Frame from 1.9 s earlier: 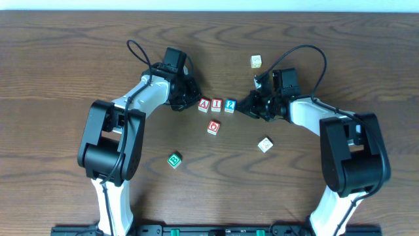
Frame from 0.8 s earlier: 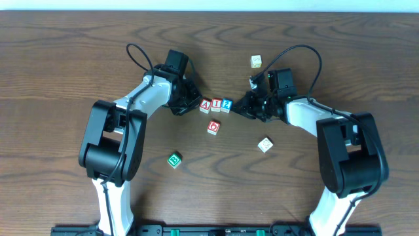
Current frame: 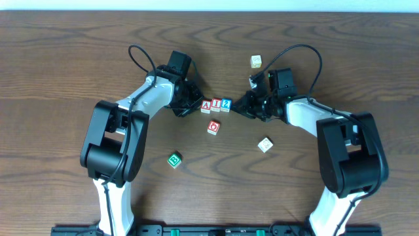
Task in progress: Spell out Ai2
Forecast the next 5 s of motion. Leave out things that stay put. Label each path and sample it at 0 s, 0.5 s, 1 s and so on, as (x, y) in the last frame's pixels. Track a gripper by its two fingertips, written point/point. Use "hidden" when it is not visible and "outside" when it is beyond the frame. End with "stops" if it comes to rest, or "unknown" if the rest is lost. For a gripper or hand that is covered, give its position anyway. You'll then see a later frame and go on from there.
red letter Q block: (213, 127) (213, 127) (213, 127) (213, 127) (213, 127) (213, 127) (213, 127) (213, 127) (213, 127) (213, 127) (218, 138)
robot's left gripper: (199, 107)/(199, 107) (198, 107)/(198, 107) (194, 109)/(194, 109) (187, 112)/(188, 111) (197, 116)/(198, 116) (205, 120)/(205, 120) (205, 119)/(205, 119) (207, 115)/(207, 115) (207, 111)/(208, 111) (207, 115)/(208, 115) (216, 127)/(217, 127)
robot's right gripper: (231, 108)/(231, 108) (232, 108)/(232, 108) (238, 110)/(238, 110) (244, 95)/(244, 95) (264, 73)/(264, 73) stops

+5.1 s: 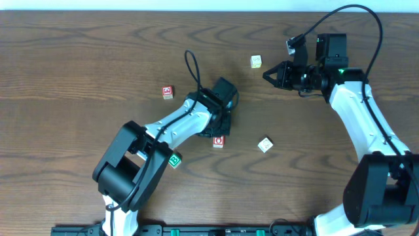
robot's left gripper: (217, 131)/(218, 131) (213, 124)/(213, 124) (129, 79)/(132, 78) (69, 82)/(99, 69) (69, 88)/(104, 71) (68, 103)/(105, 88) (73, 143)/(109, 133) (89, 161)/(122, 153) stops
robot's right gripper: (264, 75)/(264, 75) (266, 69)/(266, 69) (297, 58)/(297, 58) (313, 97)/(349, 97) (314, 97)/(353, 98) (315, 97)/(354, 98) (315, 97)/(353, 98) (315, 97)/(353, 98) (315, 97)/(353, 98) (315, 97)/(353, 98) (310, 101)/(350, 100)

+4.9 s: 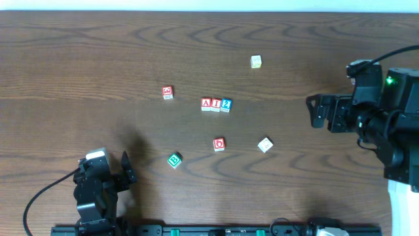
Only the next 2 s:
robot's right gripper: (308, 100)/(347, 99) (305, 124)/(346, 115) (294, 169)/(330, 161) (287, 174)/(321, 166) (286, 171)/(318, 163)

